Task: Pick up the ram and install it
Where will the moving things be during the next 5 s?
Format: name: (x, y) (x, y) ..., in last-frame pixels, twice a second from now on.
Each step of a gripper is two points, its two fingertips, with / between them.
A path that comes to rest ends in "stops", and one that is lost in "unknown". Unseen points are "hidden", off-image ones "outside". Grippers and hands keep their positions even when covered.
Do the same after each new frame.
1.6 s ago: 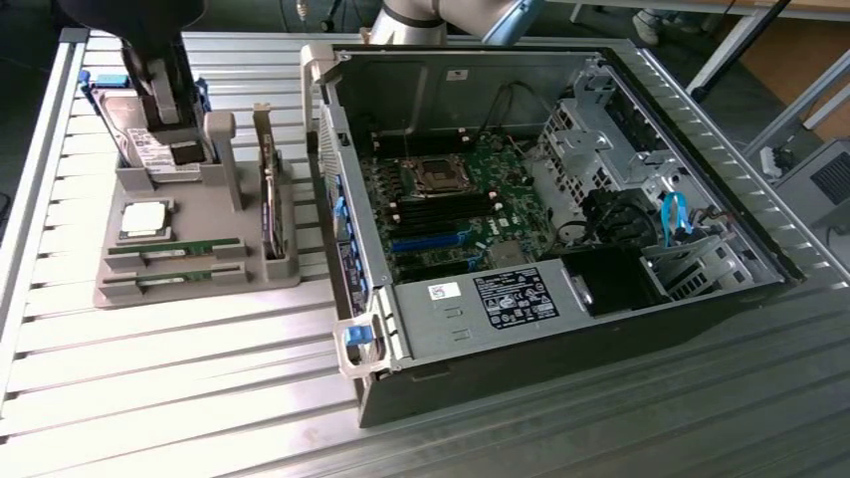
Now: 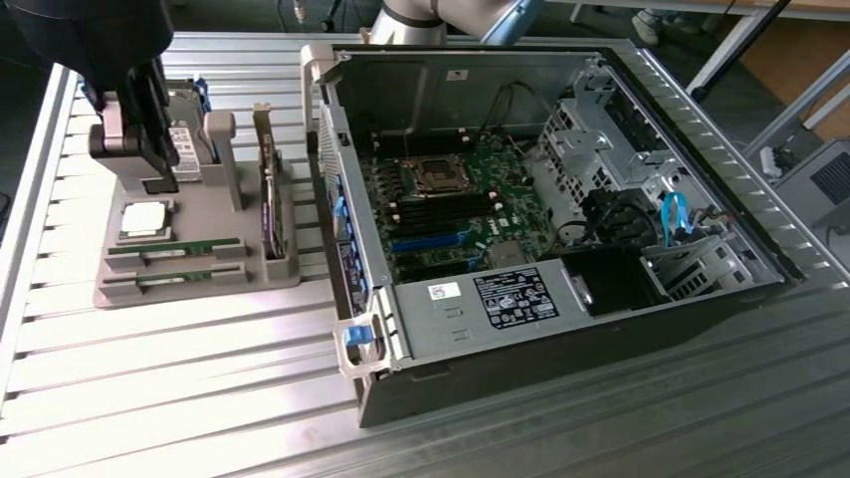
black two-finger gripper: (161, 191)/(169, 170) (159, 196)/(167, 174) (157, 201)/(165, 179) (156, 205)/(164, 183) (157, 208)/(165, 186) (159, 211)/(166, 188) (160, 213)/(167, 191) (162, 216)/(168, 194) (163, 220)/(170, 197) stops

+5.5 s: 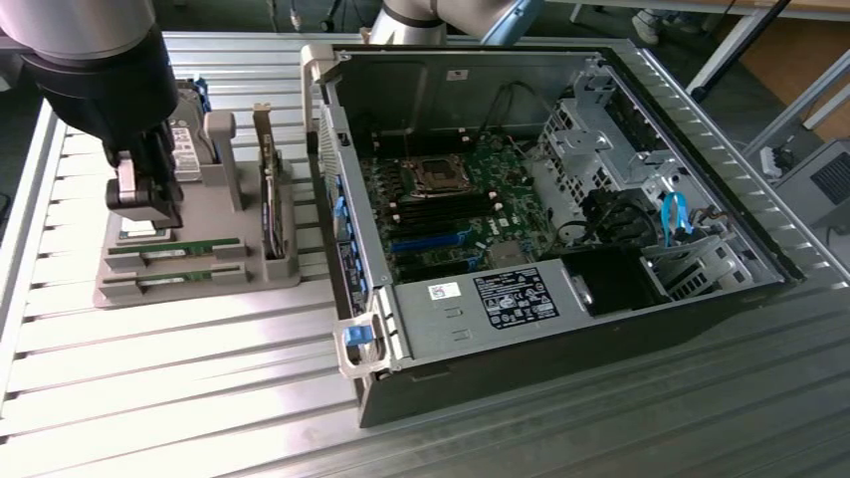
black two-finger gripper: (167, 227)/(174, 206) (169, 230)/(175, 208) (171, 233)/(176, 211) (173, 236)/(178, 215) (175, 239)/(180, 219) (176, 243)/(182, 223) (178, 247)/(183, 227) (180, 251)/(185, 231) (182, 255)/(186, 236) (184, 259)/(188, 240) (185, 263)/(189, 245)

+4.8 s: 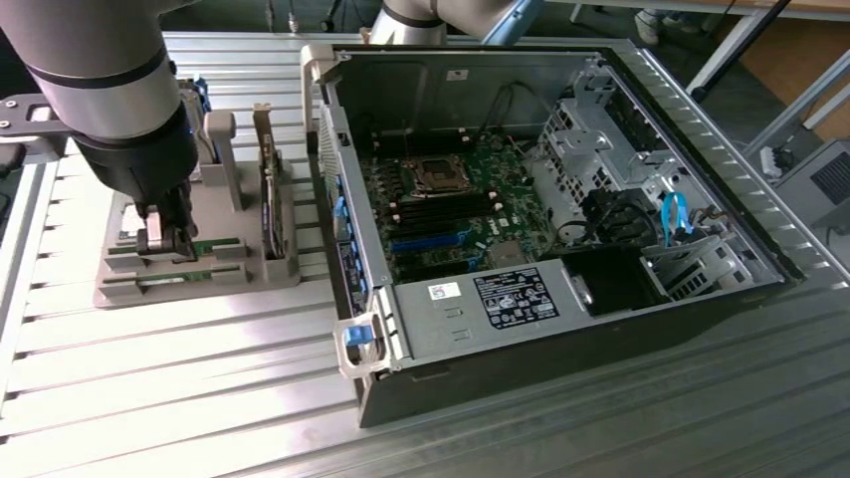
black two-finger gripper: (185, 262)/(189, 243) (186, 265)/(190, 248) (188, 269)/(192, 252) (190, 274)/(194, 256) (191, 277)/(195, 260) (192, 280)/(196, 262) (189, 282)/(193, 265) (187, 283)/(190, 266) (187, 278)/(189, 268) (187, 272)/(188, 267) (184, 267)/(186, 262)

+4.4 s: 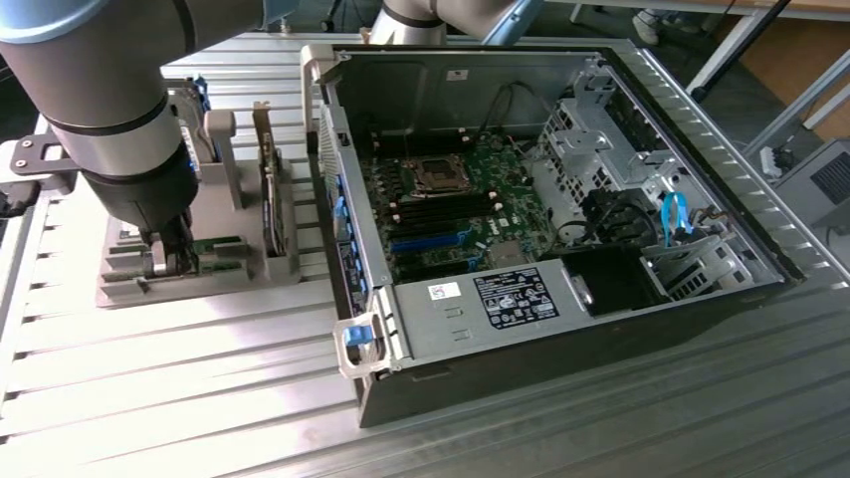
green RAM stick: (174, 275) (171, 270) (168, 264) (166, 259) (163, 255) (161, 253) (159, 251) (157, 247) (154, 242) (151, 237) (147, 231)
black two-finger gripper: (187, 274)/(189, 268) (185, 268)/(186, 263) (182, 263)/(184, 258) (180, 258)/(181, 252) (178, 253)/(179, 248) (176, 252)/(178, 246) (175, 250)/(177, 244) (173, 246)/(174, 241) (170, 242)/(171, 237) (167, 236)/(168, 230) (163, 230)/(165, 224)

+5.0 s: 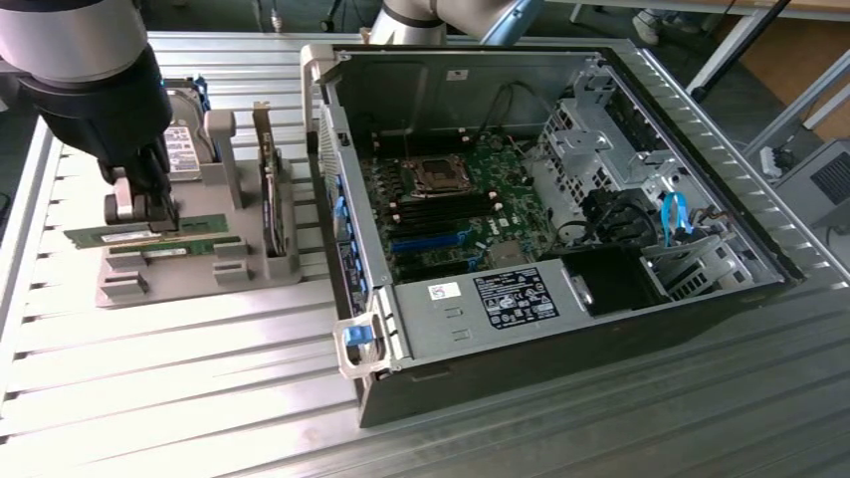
green RAM stick: (147, 231) (143, 225) (139, 219) (135, 213) (131, 207) (125, 196) (119, 185) (113, 174) (107, 163) (113, 161) (143, 161)
black two-finger gripper: (163, 230)/(165, 224) (160, 224)/(161, 218) (157, 218)/(158, 212) (153, 212)/(155, 206) (150, 206)/(151, 200) (145, 195)/(146, 189) (140, 184)/(141, 178) (135, 173)/(136, 167) (130, 162)/(131, 156) (136, 159)/(137, 154) (165, 158)/(167, 153)

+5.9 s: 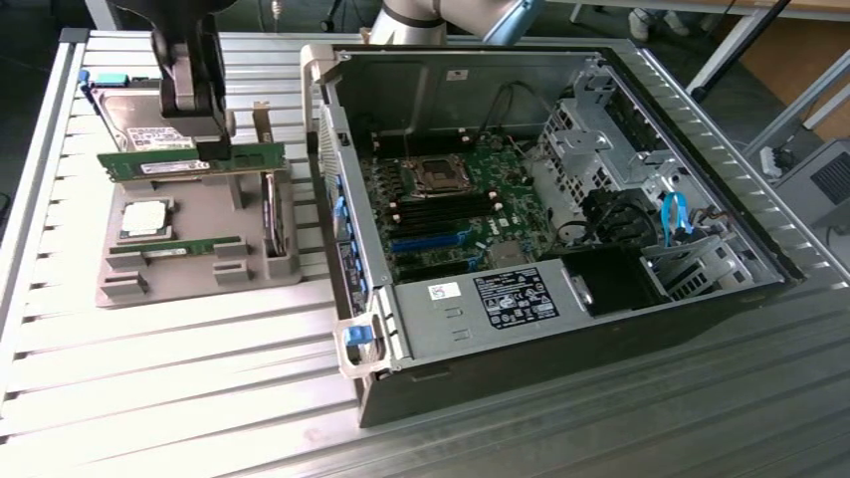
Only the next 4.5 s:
green RAM stick: (193, 162) (213, 161) (232, 160) (252, 159) (271, 159) (290, 158) (306, 157) (320, 156) (333, 155) (349, 154)
black two-finger gripper: (214, 159)/(215, 154) (234, 158)/(235, 153) (254, 157)/(255, 152) (274, 156)/(275, 151) (294, 155)/(295, 150) (312, 155)/(313, 149) (328, 154)/(328, 148) (341, 152)/(341, 147) (355, 151)/(355, 146) (372, 150)/(372, 145)

